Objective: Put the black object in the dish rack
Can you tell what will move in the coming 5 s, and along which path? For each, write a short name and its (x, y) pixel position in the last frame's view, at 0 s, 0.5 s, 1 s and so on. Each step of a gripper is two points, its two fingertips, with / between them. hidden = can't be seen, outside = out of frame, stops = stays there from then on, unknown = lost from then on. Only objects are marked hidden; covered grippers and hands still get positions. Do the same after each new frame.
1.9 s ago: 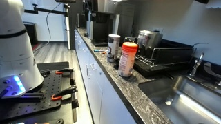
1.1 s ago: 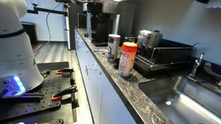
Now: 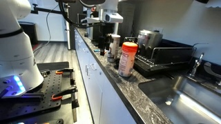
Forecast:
small black cup-shaped lid: (120, 64) (120, 64) (120, 64) (120, 64) (120, 64) (121, 65) (121, 65) (121, 63) (122, 61) (123, 59) (121, 54)
gripper: (103, 55)/(107, 50) (106, 59)/(112, 54) (109, 59)/(115, 55) (109, 59)/(115, 55) (108, 61)/(114, 57) (110, 63)/(117, 58) (113, 65)/(120, 60) (117, 65)/(120, 63) (120, 64)/(121, 62) (120, 59)/(122, 58) (117, 54)/(119, 53)

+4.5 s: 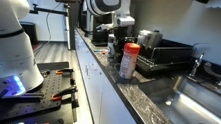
small black cup-shaped lid: (123, 59) (121, 54) (119, 50) (123, 44) (128, 39) (135, 33) (135, 32) (137, 31) (144, 30) (150, 32) (154, 38)
gripper: (120, 59)/(122, 57) (117, 53)/(119, 52) (114, 46)/(116, 45) (117, 41)/(119, 41) (124, 36)/(126, 36) (130, 29)/(132, 28) (131, 28)/(132, 28) (132, 28)/(133, 27) (141, 26)/(142, 25) (148, 30)/(149, 28) (152, 36)/(153, 35)

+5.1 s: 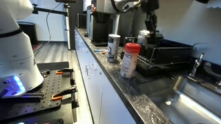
small black cup-shaped lid: (154, 40) (154, 46) (153, 50) (153, 53) (152, 55) stops
gripper: (153, 38)/(154, 37) (153, 44)/(153, 43) (153, 48)/(153, 47) (153, 51)/(154, 50) (153, 54)/(154, 53) (154, 55)/(156, 53) (156, 51)/(160, 47) (161, 42)/(165, 37) (161, 25)/(164, 19) (148, 20)/(149, 15) (138, 15)/(136, 14)

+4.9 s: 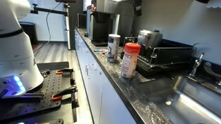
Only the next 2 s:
gripper: (140, 16)/(137, 14) (135, 14)/(130, 15) (136, 14)/(130, 15) (138, 20)/(129, 20) (133, 24)/(121, 23)

